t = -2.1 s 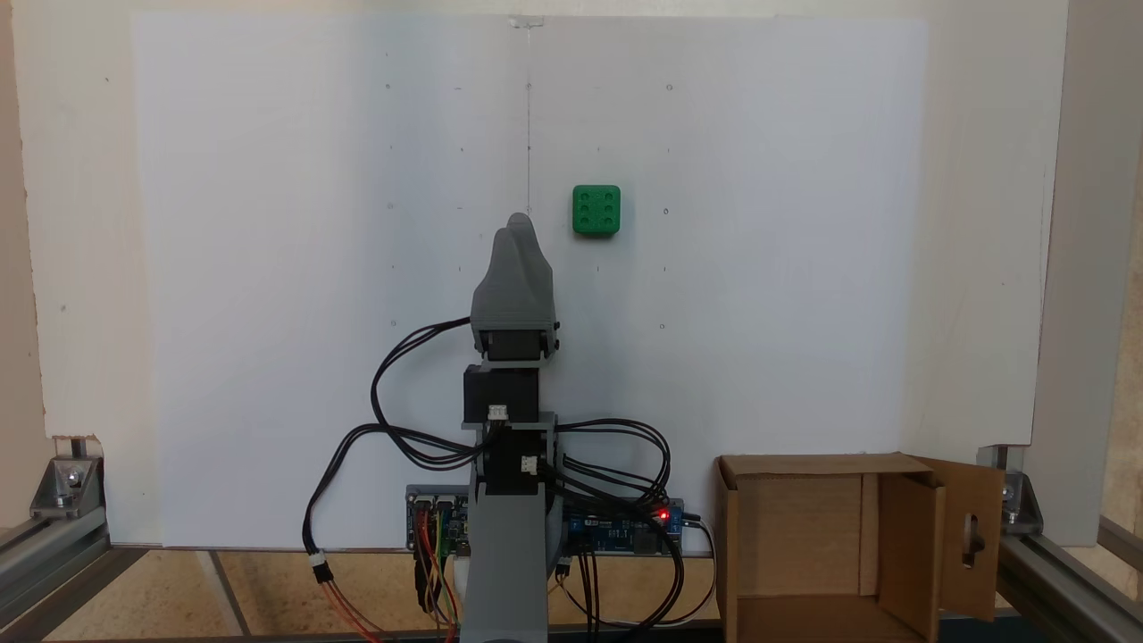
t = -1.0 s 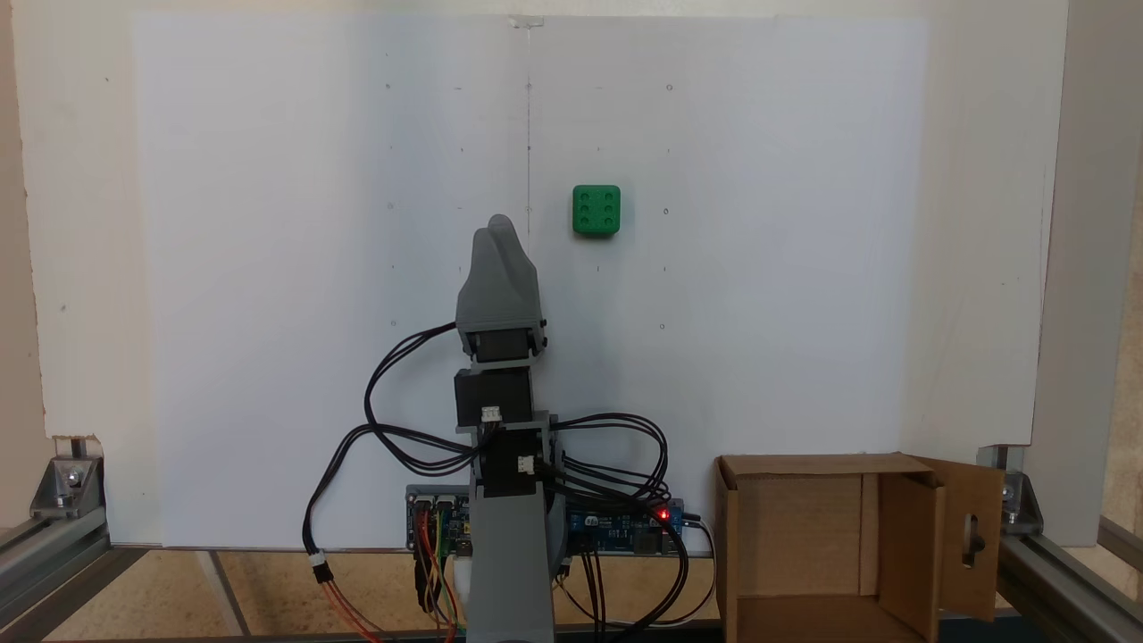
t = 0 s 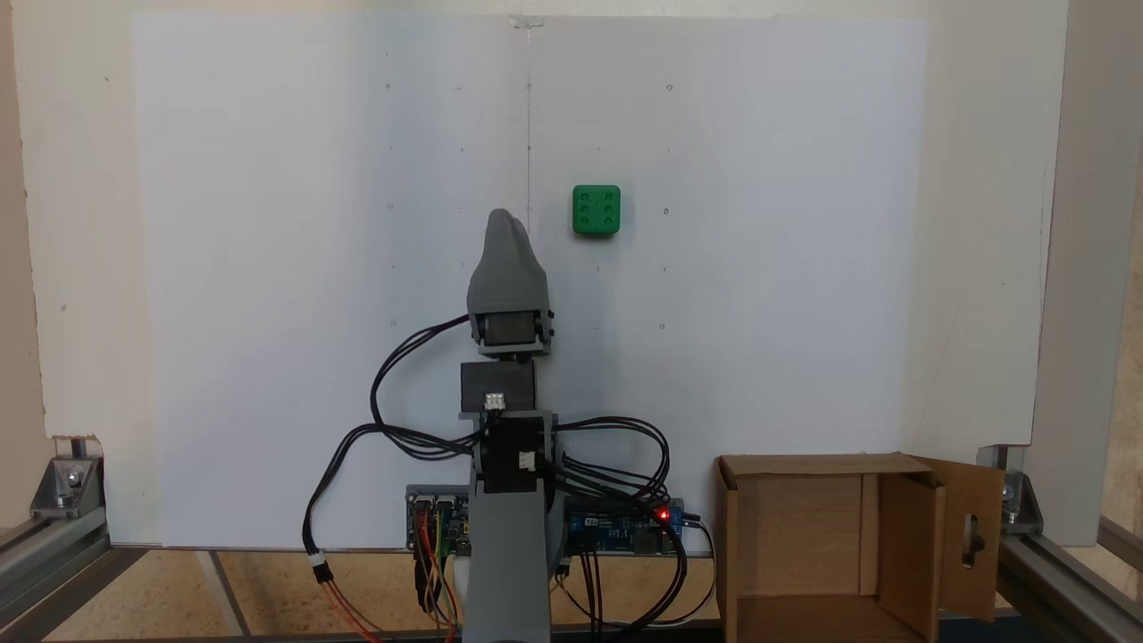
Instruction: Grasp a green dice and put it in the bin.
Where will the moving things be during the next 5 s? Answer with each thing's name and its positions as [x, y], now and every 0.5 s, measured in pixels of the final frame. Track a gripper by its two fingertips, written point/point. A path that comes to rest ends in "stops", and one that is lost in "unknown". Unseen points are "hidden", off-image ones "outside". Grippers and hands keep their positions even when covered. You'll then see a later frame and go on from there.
gripper: [493, 212]/[502, 218] [531, 160]/[532, 206] [536, 231]/[532, 300] [589, 208]/[569, 285] [580, 195]/[574, 274] [583, 184]/[577, 262] [585, 175]/[579, 253] [585, 175]/[580, 252] [591, 153]/[586, 229] [592, 148]/[587, 222] [596, 163]/[591, 235]

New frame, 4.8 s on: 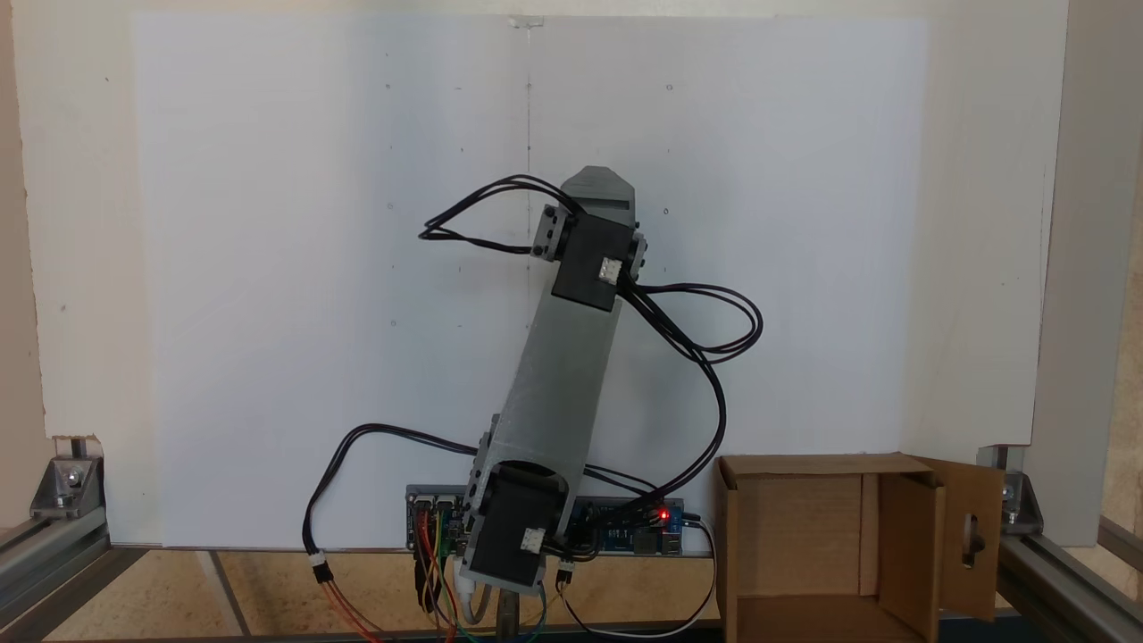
gripper: [597, 161]/[590, 233] [598, 160]/[593, 231] [599, 154]/[594, 224] [600, 149]/[596, 218] [601, 147]/[597, 214] [601, 148]/[596, 212] [603, 146]/[599, 208] [608, 155]/[603, 207] [605, 163]/[602, 206] [612, 158]/[609, 194] [668, 263]/[650, 300]

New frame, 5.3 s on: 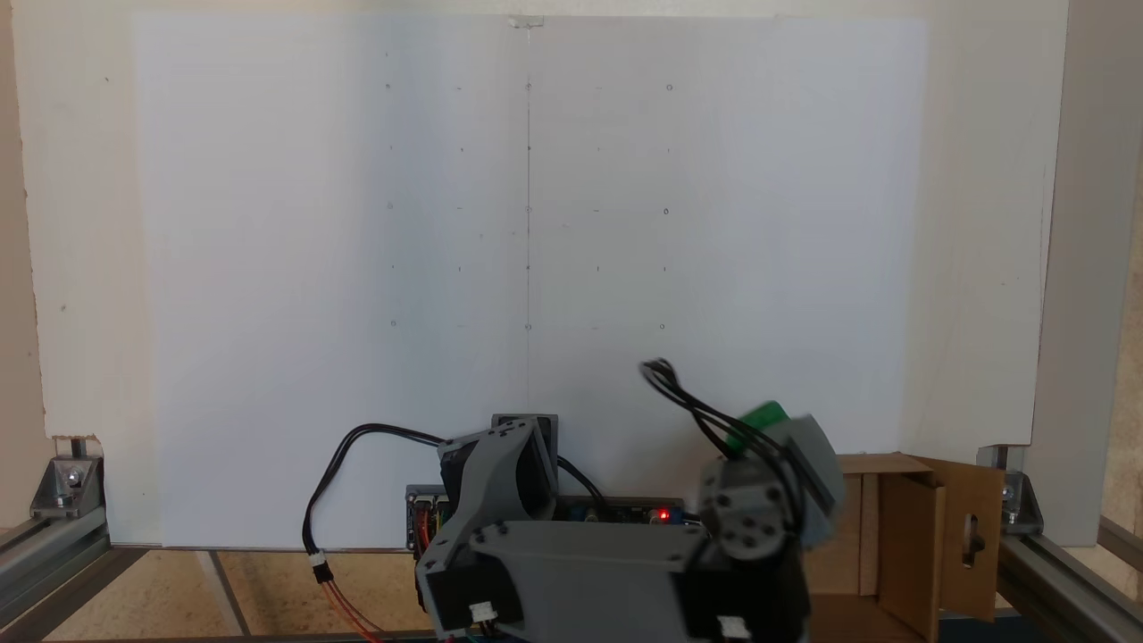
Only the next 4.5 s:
green dice: [761, 434] [833, 570] [837, 559] [848, 586] stops
gripper: [806, 405]/[770, 426] [889, 587]/[850, 585] [920, 570]/[844, 571] [981, 354]/[882, 368] [604, 141]/[587, 208] [580, 158]/[573, 201] [538, 172]/[542, 190] [531, 237]/[538, 223] [530, 261]/[537, 238] [535, 262]/[538, 238]

